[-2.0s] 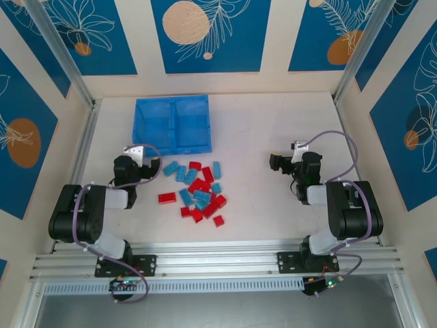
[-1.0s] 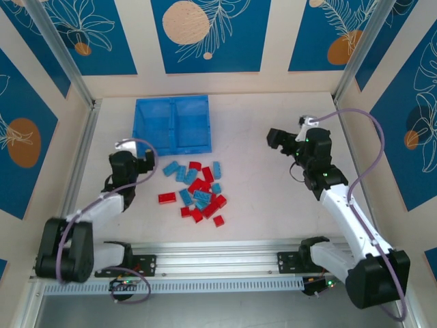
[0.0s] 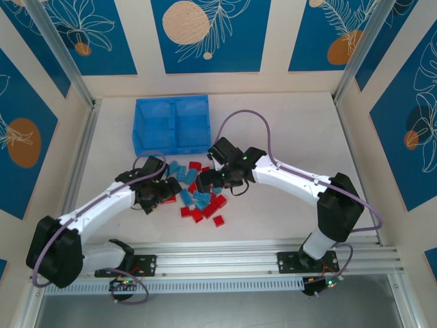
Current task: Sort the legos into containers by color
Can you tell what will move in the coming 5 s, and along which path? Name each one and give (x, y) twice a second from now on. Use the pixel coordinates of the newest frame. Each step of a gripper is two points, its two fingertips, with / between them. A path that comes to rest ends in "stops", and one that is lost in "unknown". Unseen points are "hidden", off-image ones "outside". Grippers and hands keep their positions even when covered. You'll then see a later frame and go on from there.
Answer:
long red lego brick: (167, 198) (167, 198) (167, 200) (171, 182) (191, 136) stops
long blue lego brick: (171, 168) (171, 168) (171, 168) (171, 168) (171, 168) (171, 168) (171, 168) (171, 168) (169, 171) (165, 174) (164, 174)
robot's left gripper: (156, 205)/(176, 191) (158, 207)/(171, 187) (165, 206)/(170, 197) (168, 181)/(173, 176) (191, 121)/(197, 119) (189, 130)/(199, 128) (166, 133)/(178, 133) (166, 165)/(182, 169) (167, 165)/(178, 167) (157, 172)/(170, 173) (162, 175)/(168, 175)
robot's right gripper: (202, 187)/(224, 182) (202, 190)/(224, 184) (202, 190)/(225, 184) (201, 187)/(224, 182) (207, 183)/(231, 179) (212, 184)/(237, 181) (211, 184)/(235, 180) (207, 181)/(232, 177) (209, 182)/(234, 178) (209, 182)/(233, 179) (205, 186)/(229, 181)

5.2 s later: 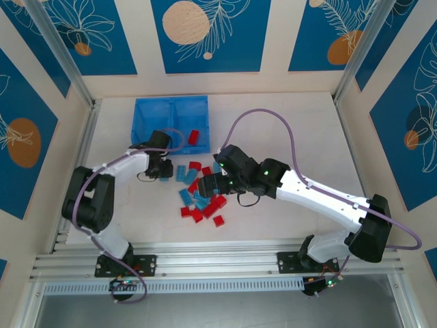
long blue lego brick: (164, 174) hidden hidden (161, 134) stops
square red lego brick: (221, 201) (221, 201) (221, 201) (221, 201) (221, 201) (221, 201) hidden hidden hidden (184, 133) (188, 135)
robot's left gripper: (161, 174)/(167, 173) (144, 121)/(150, 120) (153, 129)/(158, 128) (152, 127)/(161, 125) (157, 129)/(168, 130) (162, 164)/(181, 177) (165, 164)/(183, 178) (155, 159)/(177, 173) (144, 157)/(169, 168) (143, 158)/(168, 168) (160, 173)/(181, 172)
robot's right gripper: (203, 187)/(227, 182) (202, 184)/(226, 179) (204, 183)/(228, 177) (205, 182)/(229, 177) (207, 184)/(230, 179) (212, 198)/(227, 192) (219, 198)/(226, 195) (211, 163)/(218, 161) (188, 123)/(195, 121) (179, 128)/(190, 126) (186, 123)/(200, 120)

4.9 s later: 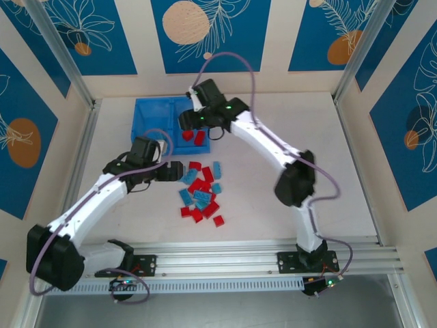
long blue lego brick: (181, 174) (181, 174) (180, 174) hidden hidden (155, 135) (154, 137) hidden hidden (154, 137) (154, 137)
robot's left gripper: (157, 170)/(179, 170) (170, 169)/(184, 168) (177, 172)/(185, 171) (170, 165)/(177, 164) (146, 124)/(152, 123) (149, 133)/(159, 131) (142, 119)/(154, 115) (152, 152)/(170, 159) (153, 157)/(176, 168) stops
robot's right gripper: (183, 123)/(196, 120) (211, 176)/(226, 170) (215, 179)/(231, 175) (210, 174)/(226, 171) (211, 171)/(228, 168) (217, 171)/(233, 169) (215, 171)/(234, 170) (202, 171)/(214, 169) (200, 173)/(212, 170) (202, 173)/(214, 170) (203, 175)/(214, 172)

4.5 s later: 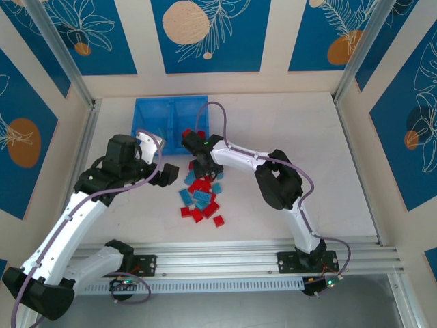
rectangular red lego brick: (208, 175) hidden hidden hidden hidden (198, 122) stops
robot's left gripper: (153, 157)/(176, 168) (153, 157)/(175, 168) (150, 158)/(173, 169) (144, 157)/(169, 168) (143, 158)/(168, 168) (154, 160)/(177, 166) (177, 174)/(195, 173) (185, 178)/(193, 177) (180, 176)/(187, 176) (163, 146)/(171, 146) (150, 117)/(157, 115)
robot's right gripper: (202, 173)/(214, 170) (203, 175)/(213, 172) (206, 170)/(213, 168) (183, 115)/(191, 113) (184, 122)/(197, 118) (174, 116)/(190, 110) (206, 176)/(227, 170) (210, 181)/(231, 176) (206, 178)/(227, 174) stops

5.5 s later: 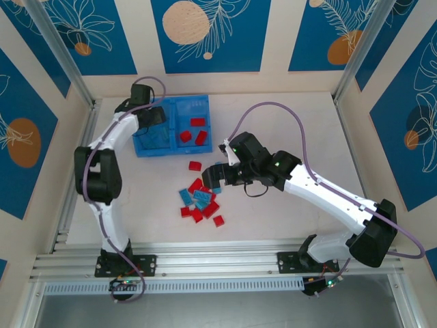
short red lego brick: (195, 166) (195, 166) hidden (196, 166) (198, 165) hidden hidden (201, 128) stops
long blue lego brick: (186, 197) (186, 197) (186, 197) (186, 197) (186, 197) (186, 197) (186, 197) (186, 197) (186, 197) (186, 197) (182, 186)
robot's left gripper: (146, 121)/(160, 117) (156, 130)/(172, 134) (151, 157)/(173, 171) (151, 157)/(173, 171) (151, 158)/(173, 172) (143, 155)/(167, 168) (140, 156)/(165, 168) (141, 162)/(166, 160) (163, 197)/(180, 183) (175, 206)/(190, 198) (177, 205)/(188, 200)
robot's right gripper: (205, 180)/(227, 175) (196, 175)/(218, 169) (187, 176)/(203, 163) (188, 170)/(197, 161) (193, 169)/(198, 165) (177, 116)/(183, 113) (182, 118)/(193, 112) (183, 118)/(200, 108) (206, 183)/(224, 174) stops

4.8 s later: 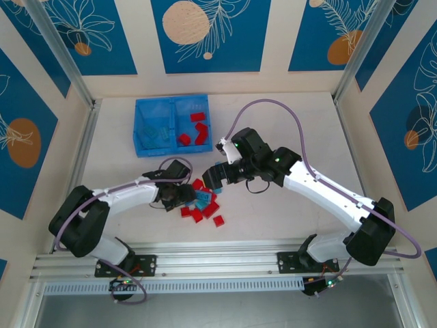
long blue lego brick: (186, 197) (175, 169) (165, 141) (160, 122) (161, 123) (161, 124) (161, 124) (161, 124) hidden hidden (161, 124)
long blue lego brick: (220, 170) (220, 170) (220, 170) hidden hidden (217, 169) (211, 167) (208, 165) hidden hidden (155, 138)
robot's left gripper: (177, 204)/(192, 198) (173, 205)/(180, 203) (150, 146)/(157, 145) (146, 127)/(157, 124) (143, 122)/(155, 118) (161, 156)/(175, 167) (164, 164)/(182, 181) (125, 156)/(154, 163) (98, 161)/(130, 157) (100, 161)/(131, 158) (132, 162)/(159, 165)
robot's right gripper: (205, 180)/(225, 173) (203, 179)/(222, 172) (202, 178)/(222, 170) (209, 177)/(229, 170) (215, 176)/(237, 171) (214, 177)/(233, 174) (221, 172)/(226, 171) (180, 139)/(186, 136) (157, 127)/(163, 123) (150, 127)/(158, 120) (180, 146)/(192, 138)

